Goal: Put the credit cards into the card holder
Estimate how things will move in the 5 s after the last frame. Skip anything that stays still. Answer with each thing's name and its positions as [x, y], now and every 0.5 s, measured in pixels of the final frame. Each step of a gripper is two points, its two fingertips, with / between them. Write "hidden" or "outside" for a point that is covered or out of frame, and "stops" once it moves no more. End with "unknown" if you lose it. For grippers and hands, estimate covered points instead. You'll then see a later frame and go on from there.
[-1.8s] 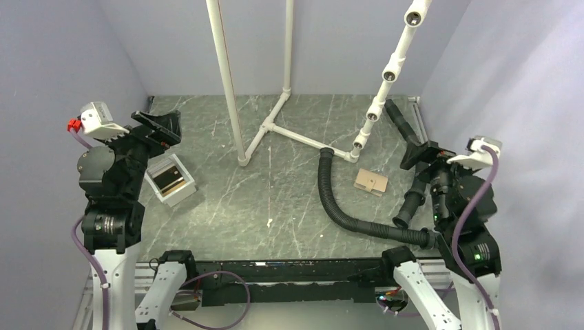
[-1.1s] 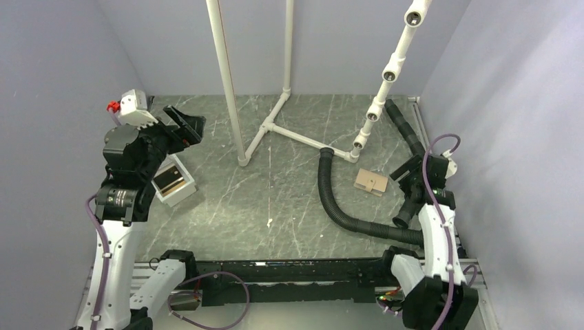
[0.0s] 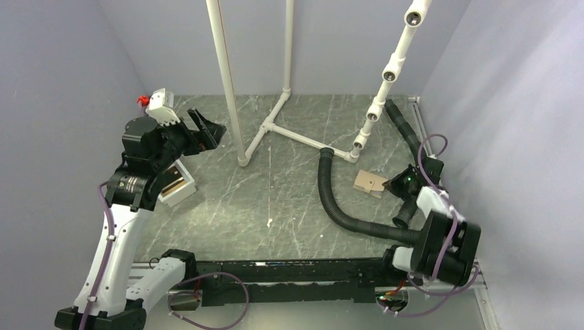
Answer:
tan card holder wallet: [370, 183] [337, 195] [303, 206] [282, 214] [287, 214] [288, 213] [287, 212] [284, 212] [285, 212] [288, 213] [285, 218]
robot's left gripper: [201, 132]/[224, 126] [208, 142]/[230, 136] [218, 179]/[238, 171] [261, 213]/[274, 208] [277, 217]/[283, 215] [277, 217]/[282, 214] [272, 215]/[280, 211] [265, 214]/[280, 207] [260, 217]/[277, 211] [261, 215]/[279, 209] [262, 209]/[282, 202]
robot's right gripper: [385, 184]/[385, 184] [340, 182]/[340, 182] [283, 201]/[287, 199] [296, 208]/[299, 207] [281, 205]/[289, 203] [290, 206]/[291, 206] [295, 205]/[295, 205] [285, 208]/[297, 203] [296, 204]/[297, 204] stops

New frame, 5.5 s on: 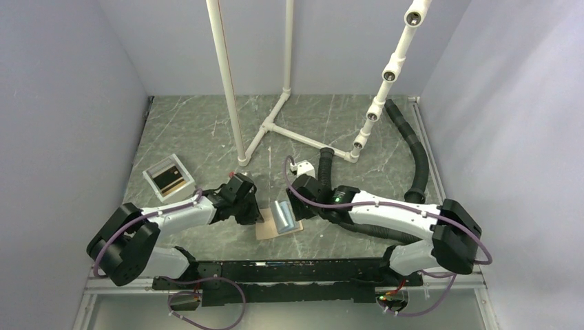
robot's left gripper: [261, 221]/[263, 220] [262, 220]/[263, 220] [262, 220]/[263, 220] [263, 220]/[263, 219] [253, 223]/[261, 220] [233, 223]/[251, 216] [252, 218]/[263, 214] [256, 220]/[266, 216] [259, 217]/[268, 213] [266, 215]/[273, 211] [269, 212]/[276, 209]
robot's right gripper: [295, 209]/[307, 204] [280, 212]/[294, 208] [279, 221]/[292, 217] [275, 222]/[287, 218] [266, 224]/[277, 222] [261, 228]/[271, 224] [276, 220]/[282, 217] [282, 218]/[286, 217] [282, 218]/[286, 217] [277, 222]/[286, 218] [271, 225]/[280, 221]

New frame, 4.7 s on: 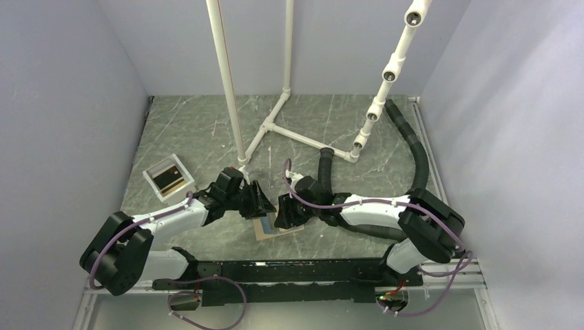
robot's right gripper: [275, 224]/[284, 221] [269, 223]/[279, 219] [271, 223]/[278, 220] [271, 224]/[278, 221] [273, 223]/[276, 222] [289, 218]/[291, 217] [288, 213]/[297, 211] [284, 215]/[289, 214] stops

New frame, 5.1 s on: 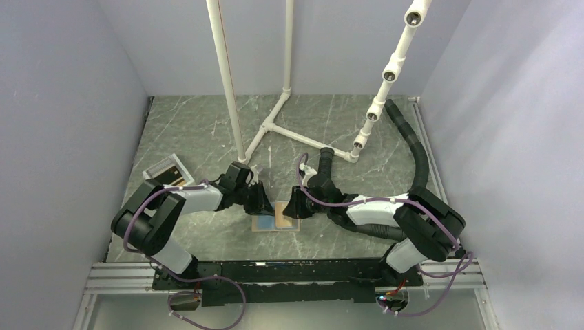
robot's left gripper: [275, 213]/[275, 213] [275, 211]/[277, 210] [233, 187]/[249, 177] [154, 168]/[182, 163] [134, 150]/[161, 158] [149, 155]/[172, 167] [153, 164]/[174, 177] [149, 165]/[169, 176] [151, 165]/[165, 174] [152, 163]/[160, 168] [148, 161]/[165, 171]
robot's right gripper: [284, 212]/[287, 212] [284, 212]/[287, 211] [286, 211]/[289, 209] [290, 214]/[294, 212] [288, 222]/[293, 217] stops

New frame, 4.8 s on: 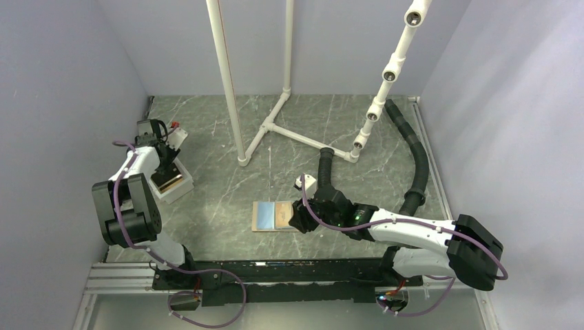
black credit card: [165, 176] [165, 176] [166, 175] [163, 172] [162, 169] [177, 173] [221, 188] [262, 204] [267, 215] stops
robot's left gripper: [151, 162]/[160, 168] [150, 165]/[169, 176] [149, 167]/[163, 176] [151, 168]/[157, 171] [153, 169]/[154, 169] [156, 154]/[156, 154] [233, 188]/[233, 188] [259, 210]/[259, 210] [264, 221]/[264, 221] stops

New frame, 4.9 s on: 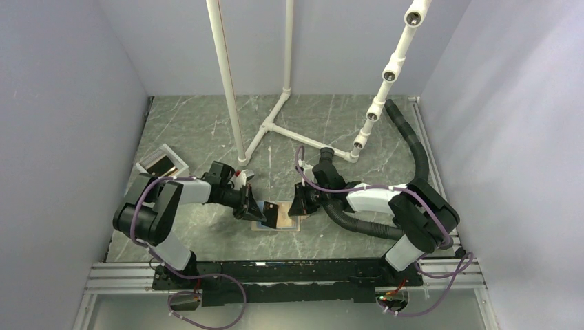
black credit card: [269, 215] [271, 213] [274, 211] [278, 212] [282, 212] [285, 212] [285, 210] stops
robot's left gripper: [266, 220]/[266, 220] [267, 217]/[267, 217] [269, 216]/[269, 216] [271, 218]/[275, 216] [278, 221]/[287, 221] [275, 215]/[286, 215] [280, 212]/[291, 212] [280, 211]/[292, 211] [280, 201]/[292, 200] [279, 203]/[291, 202] [276, 201]/[287, 199]
robot's right gripper: [289, 213]/[290, 213] [289, 214]/[290, 213] [289, 214]/[290, 213] [297, 216]/[299, 216] [297, 218]/[301, 218] [297, 217]/[300, 216] [297, 216]/[300, 215] [298, 214]/[302, 213] [296, 211]/[301, 209] [295, 211]/[300, 209] [295, 199]/[301, 197]

